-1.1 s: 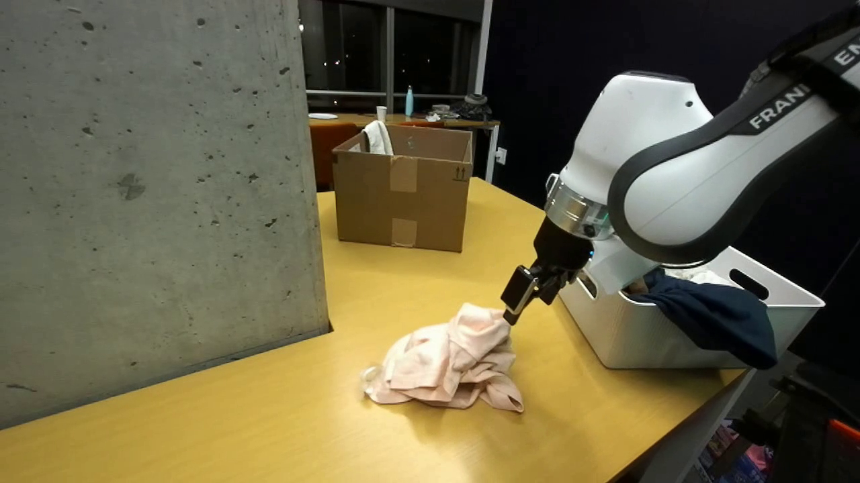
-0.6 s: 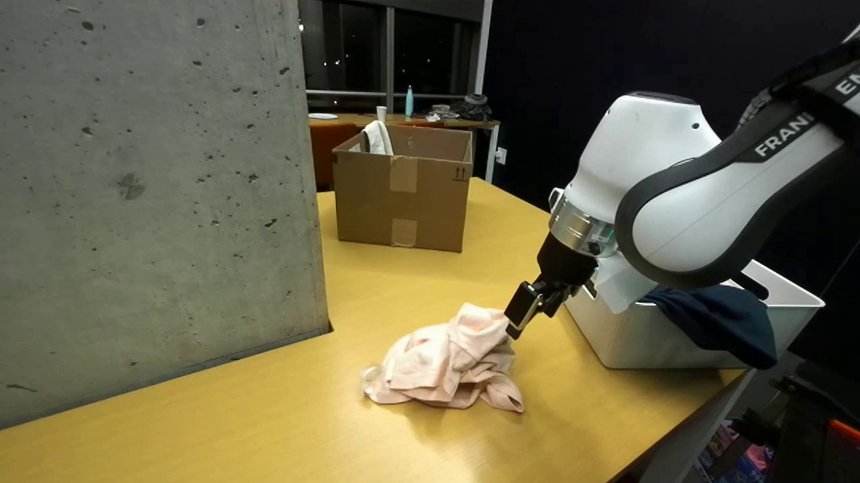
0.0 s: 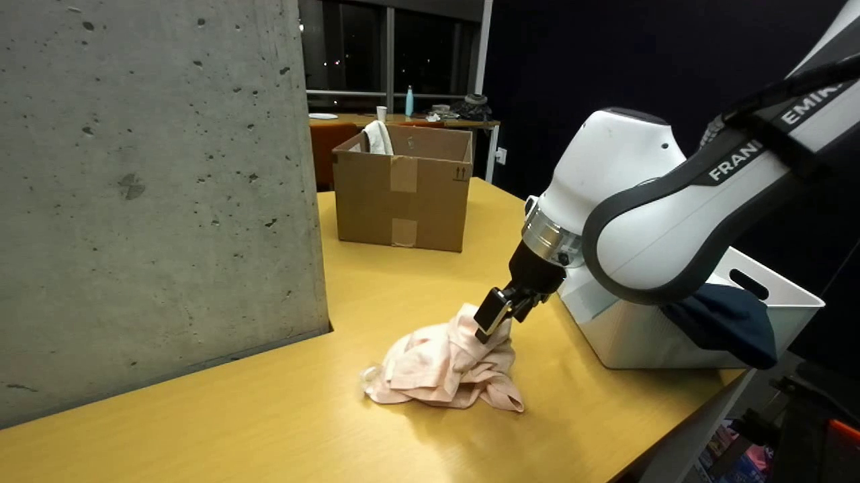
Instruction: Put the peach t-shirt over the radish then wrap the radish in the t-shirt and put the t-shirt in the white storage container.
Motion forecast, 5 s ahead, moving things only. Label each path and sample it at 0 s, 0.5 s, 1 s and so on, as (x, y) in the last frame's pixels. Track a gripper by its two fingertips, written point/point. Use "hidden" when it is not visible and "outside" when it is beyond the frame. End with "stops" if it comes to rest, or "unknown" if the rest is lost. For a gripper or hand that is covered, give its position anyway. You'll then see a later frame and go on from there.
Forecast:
peach t-shirt: (446, 361) (443, 364) (441, 368) (437, 363) (446, 346) (510, 287) (614, 239) (737, 238) (740, 269) (741, 275) (744, 276)
gripper: (515, 319)/(482, 338) (499, 334)/(467, 353) (488, 354)/(455, 374) (475, 356)/(457, 367) (474, 341)/(465, 345) (523, 266)/(515, 269) (636, 214)/(626, 218) (770, 212)/(759, 217) (757, 271)/(746, 275) (739, 272)/(725, 276) (767, 219)/(733, 227)

